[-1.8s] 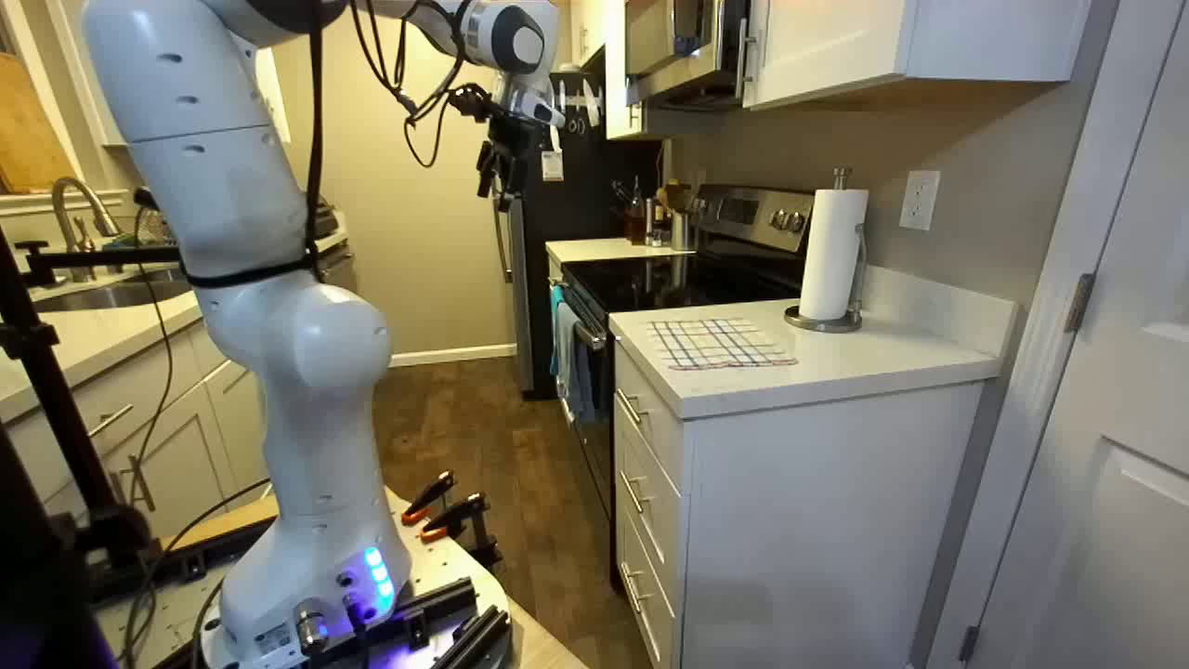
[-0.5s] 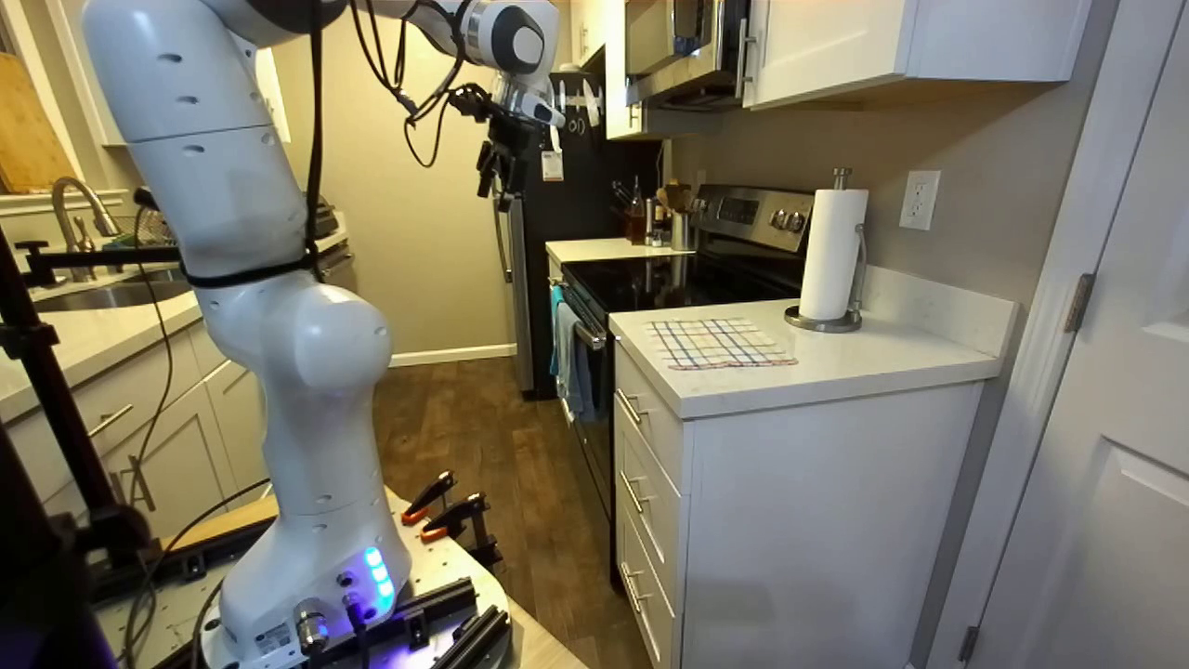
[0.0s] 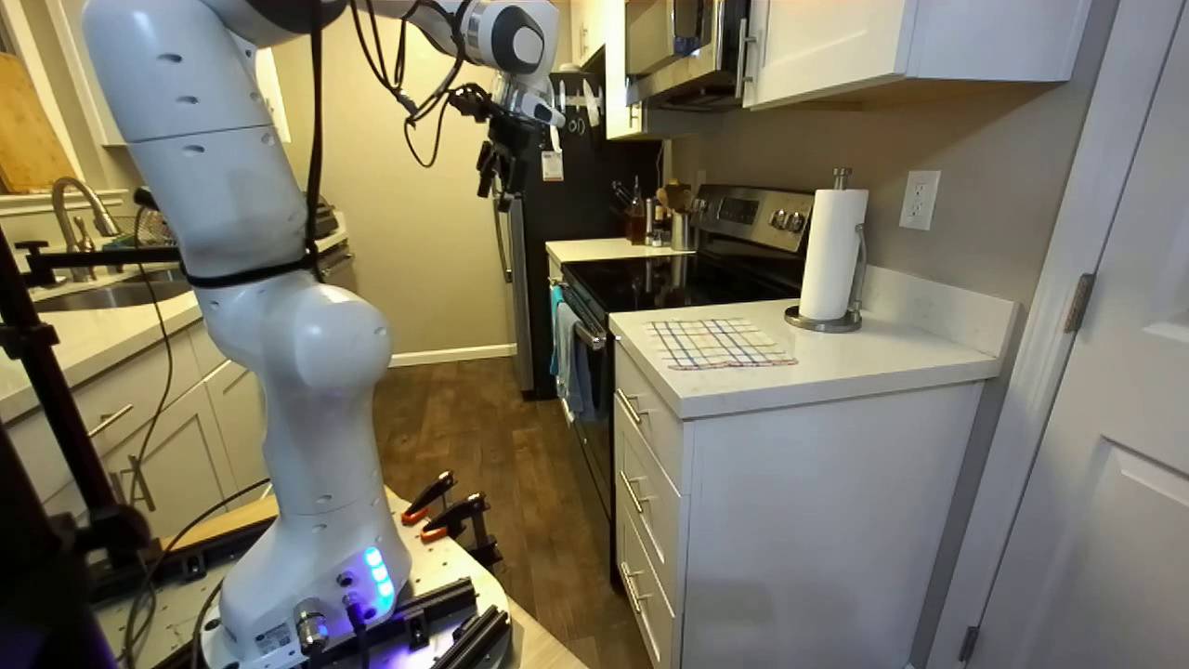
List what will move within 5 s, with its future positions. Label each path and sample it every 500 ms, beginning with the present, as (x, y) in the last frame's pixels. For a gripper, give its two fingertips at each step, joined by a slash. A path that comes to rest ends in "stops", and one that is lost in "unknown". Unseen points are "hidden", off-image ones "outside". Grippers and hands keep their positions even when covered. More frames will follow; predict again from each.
gripper: (503, 212)/(485, 199) (503, 212)/(485, 199) (503, 212)/(485, 199) (526, 214)/(507, 203) (566, 223)/(543, 214) (601, 227)/(573, 221) (609, 228)/(581, 223) (609, 228)/(581, 223) (609, 228)/(580, 223) (608, 235)/(580, 229) (616, 273)/(589, 265)

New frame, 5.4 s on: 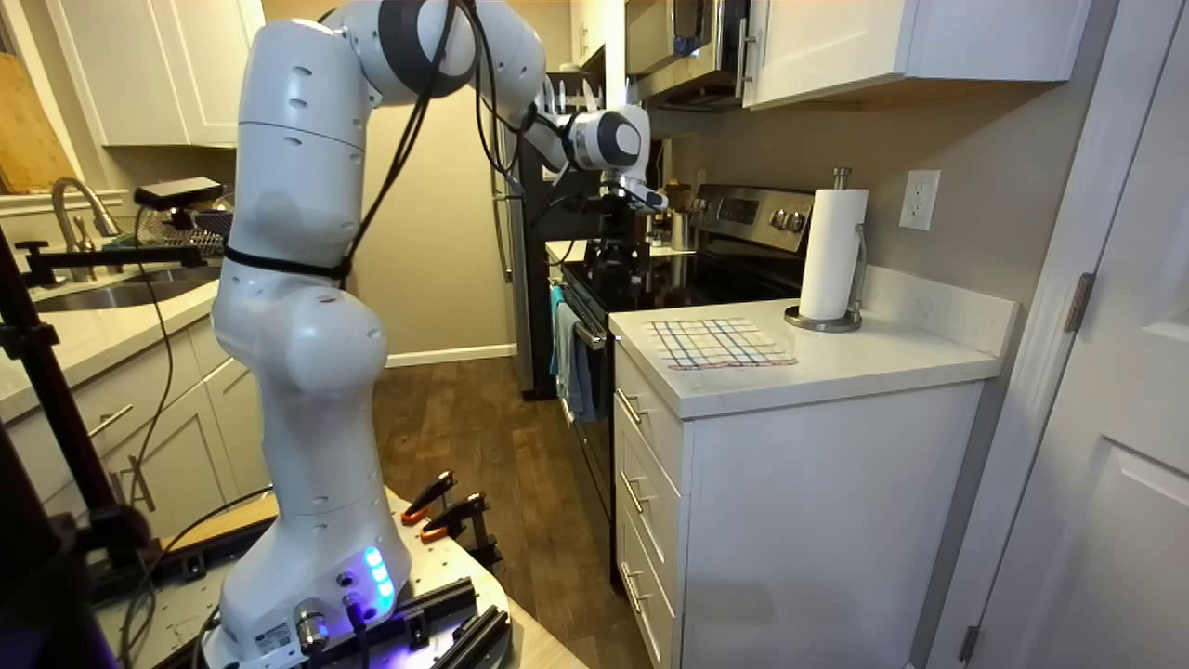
gripper: (630, 296)/(598, 292) (657, 297)/(618, 302) (665, 298)/(625, 304) (666, 297)/(625, 304) (654, 292)/(615, 299) (644, 286)/(606, 294) (626, 271)/(591, 280) (626, 270)/(591, 280) (626, 270)/(591, 280) (605, 261)/(571, 271) (567, 255)/(534, 260)

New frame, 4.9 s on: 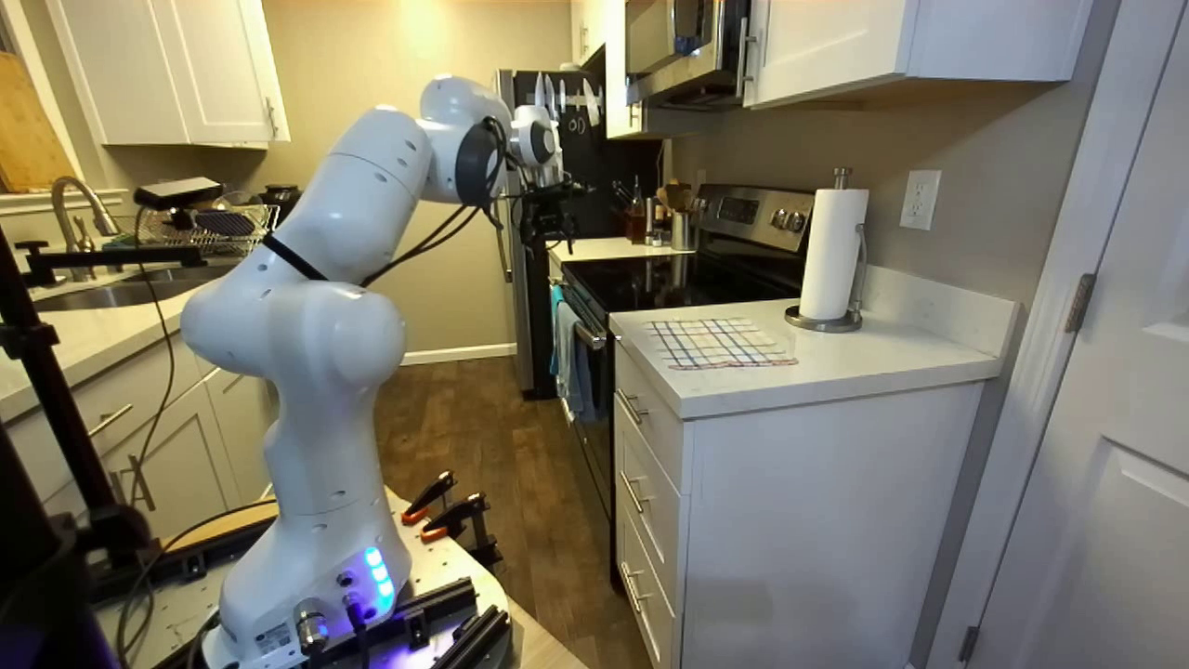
gripper: (572, 254)/(539, 260) (540, 266)/(507, 266) (520, 291)/(488, 286) (504, 308)/(472, 298) (483, 311)/(451, 296) stops

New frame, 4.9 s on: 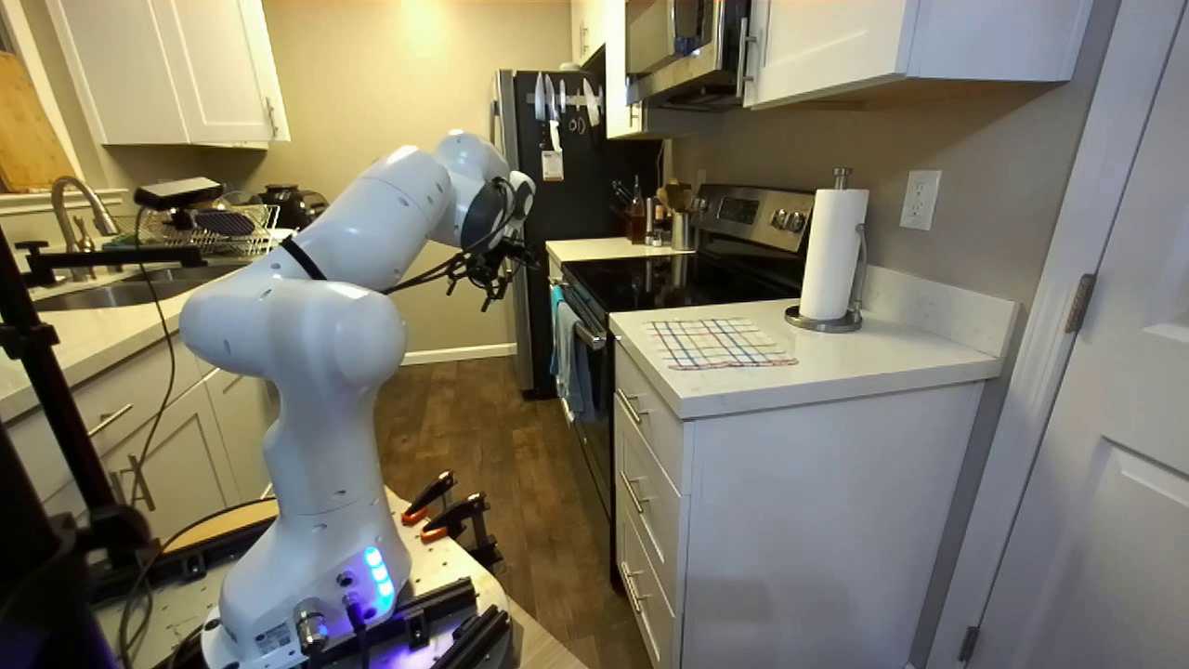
gripper: (484, 311)/(452, 297) (484, 311)/(452, 297) (484, 311)/(452, 297) (482, 313)/(450, 297) (458, 317)/(429, 295) (428, 309)/(403, 280) stops

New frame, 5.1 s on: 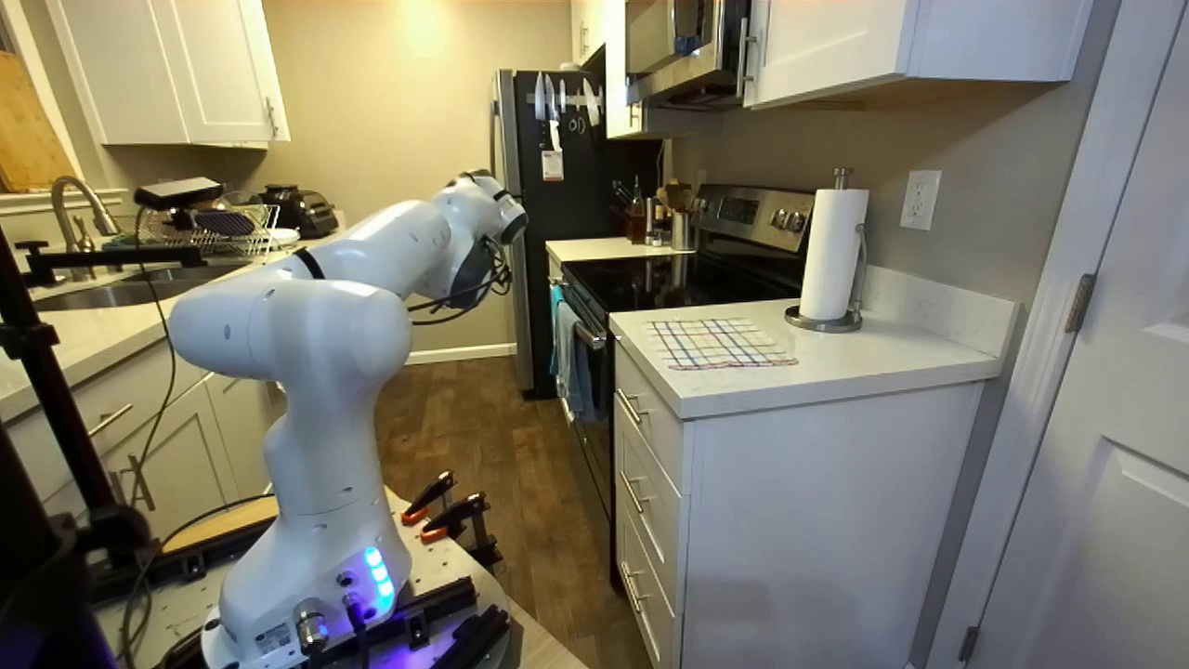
gripper: (432, 312)/(407, 285) (459, 323)/(428, 304) (498, 316)/(463, 305) (533, 317)/(497, 313) (541, 320)/(505, 326) (541, 324)/(505, 331) (550, 324)/(516, 333) (571, 338)/(538, 350) (599, 339)/(570, 357) (607, 346)/(579, 365) (606, 354)/(575, 370)

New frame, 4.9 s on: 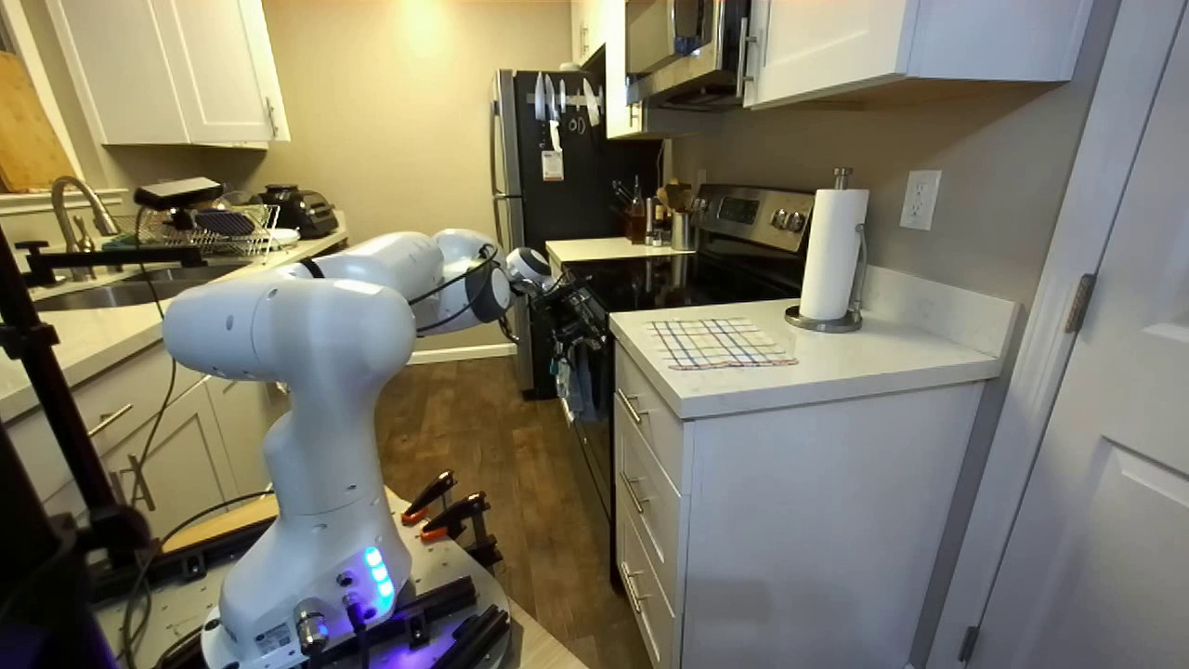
gripper: (607, 352)/(577, 369) (599, 357)/(566, 371) (582, 358)/(549, 370) (581, 358)/(548, 370) (581, 358)/(548, 370) (581, 358)/(548, 370) (584, 362)/(550, 375) (599, 373)/(566, 386) (609, 378)/(577, 394) (611, 378)/(580, 396) (614, 380)/(585, 401)

